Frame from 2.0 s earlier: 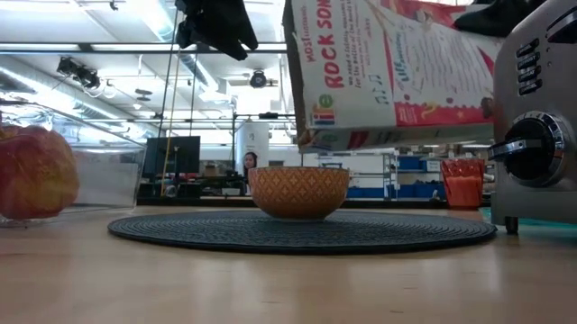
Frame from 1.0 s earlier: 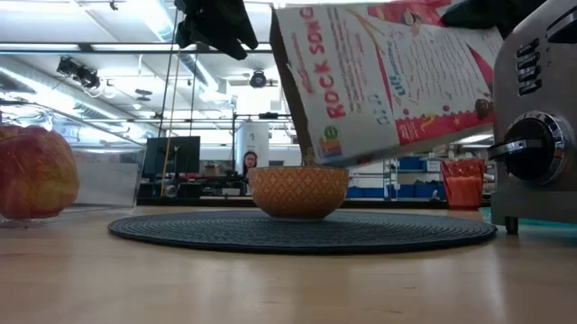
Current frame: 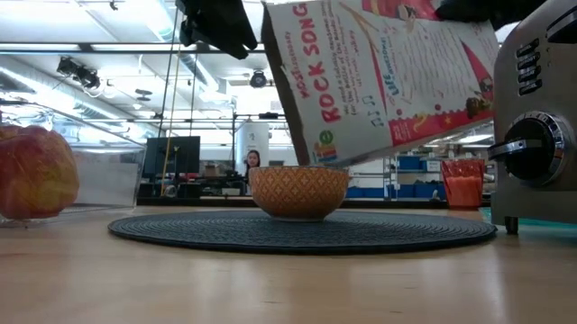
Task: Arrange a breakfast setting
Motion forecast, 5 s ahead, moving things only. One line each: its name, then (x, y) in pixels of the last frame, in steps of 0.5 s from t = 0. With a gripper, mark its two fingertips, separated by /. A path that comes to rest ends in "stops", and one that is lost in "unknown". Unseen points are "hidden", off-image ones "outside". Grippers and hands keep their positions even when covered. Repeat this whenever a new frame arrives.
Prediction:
white and red cereal box: (388, 69) (392, 67) (394, 66) (393, 66) (395, 69) (394, 73) (398, 70) (405, 60) (408, 49) (409, 27) (419, 4)
robot's left gripper: (248, 60)/(256, 49) (263, 47)/(271, 34) (264, 47)/(273, 34) (252, 59)/(260, 47) (252, 59)/(260, 47) (252, 59)/(260, 47) (253, 59)/(261, 47) (253, 59)/(262, 48) (255, 31)/(263, 14) outside outside
robot's right gripper: (434, 10)/(416, 28) (444, 9)/(426, 27) (443, 5)/(425, 23) (441, 5)/(424, 24) (444, 9)/(426, 27) (443, 9)/(425, 27) (445, 11)/(428, 29) (456, 3)/(438, 22) outside/(443, 13) outside outside

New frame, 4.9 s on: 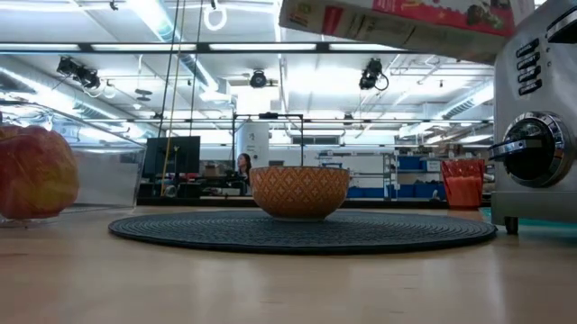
white and red cereal box: (410, 5) (455, 2) hidden hidden hidden (352, 1) (327, 1) (287, 1) (222, 33) (185, 114) (171, 126)
robot's left gripper: outside outside outside outside outside outside outside outside (202, 25)/(208, 20) (162, 119)/(169, 119) (152, 130)/(163, 130)
robot's right gripper: outside outside outside outside outside outside outside outside outside outside outside/(366, 4)

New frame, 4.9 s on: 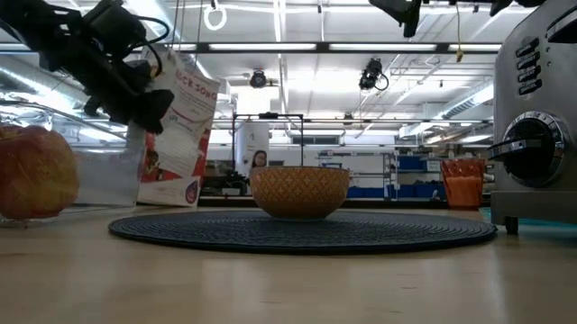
robot's left gripper: (152, 132)/(161, 133) (134, 127)/(151, 129) (117, 114)/(135, 112) (84, 88)/(105, 80) (75, 53)/(102, 25) outside outside/(23, 82) outside/(17, 106) outside/(5, 126) (22, 130)/(51, 131) outside/(32, 137)
robot's right gripper: outside/(367, 0) outside/(366, 4) outside/(366, 2) outside outside outside outside/(375, 5) outside/(374, 6) outside/(374, 8) outside/(374, 8) outside/(376, 18)

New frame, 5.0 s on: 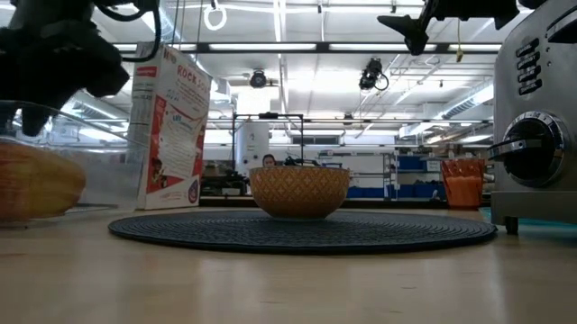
red and yellow apple: (31, 181) (20, 183) (50, 183) (49, 184) (50, 184) (60, 183) (59, 177) (104, 147) (160, 112) (202, 145) (215, 176)
robot's left gripper: outside/(32, 137) outside/(33, 171) (34, 160)/(81, 164) outside outside outside/(1, 186) (1, 180)/(2, 180) (56, 15)/(58, 14) (136, 61)/(138, 60) (183, 118)/(185, 117) (197, 152)/(200, 152)

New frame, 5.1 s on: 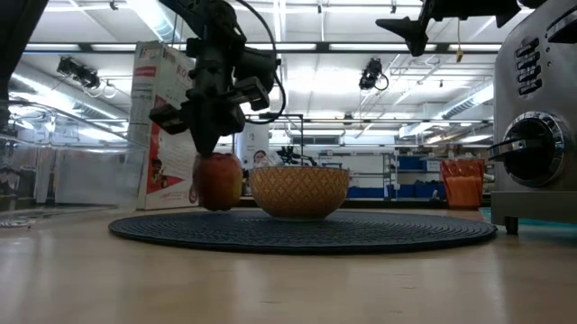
red and yellow apple: (217, 182) (219, 178) (223, 179) (229, 182) (235, 185) stops
robot's left gripper: (202, 155)/(205, 154) (202, 150)/(205, 149) (202, 156)/(205, 155) (205, 160)/(211, 158) (206, 163)/(221, 158) (200, 101)/(210, 89) (244, 4)/outside (221, 13)/outside (246, 7)/outside (258, 5)/outside (240, 4)/outside
robot's right gripper: outside/(374, 22) outside/(374, 21) outside/(374, 21) outside/(374, 21) outside/(374, 21) (410, 67)/(425, 77) (435, 138)/(453, 137) (454, 159)/(458, 155) (450, 160)/(459, 153) (440, 145)/(456, 142) (443, 153)/(457, 152)

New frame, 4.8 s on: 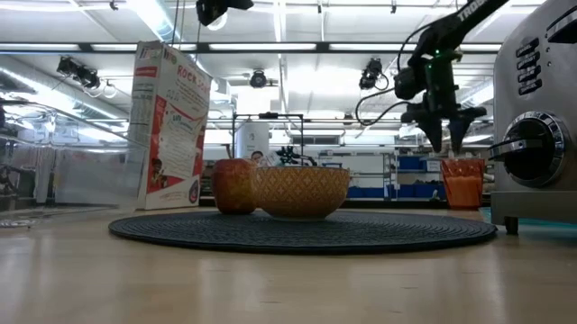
robot's left gripper: (253, 7)/outside outside (262, 17)/(264, 6) (269, 18)/(270, 7) (269, 2)/outside outside outside outside stops
robot's right gripper: (439, 153)/(456, 152) (448, 151)/(458, 151) (437, 153)/(451, 152) (444, 144)/(456, 144) (473, 145)/(486, 141) (463, 170)/(470, 157) (462, 173)/(470, 158) (461, 174)/(469, 161) (456, 174)/(465, 162) (461, 173)/(470, 162) (465, 174)/(474, 166)

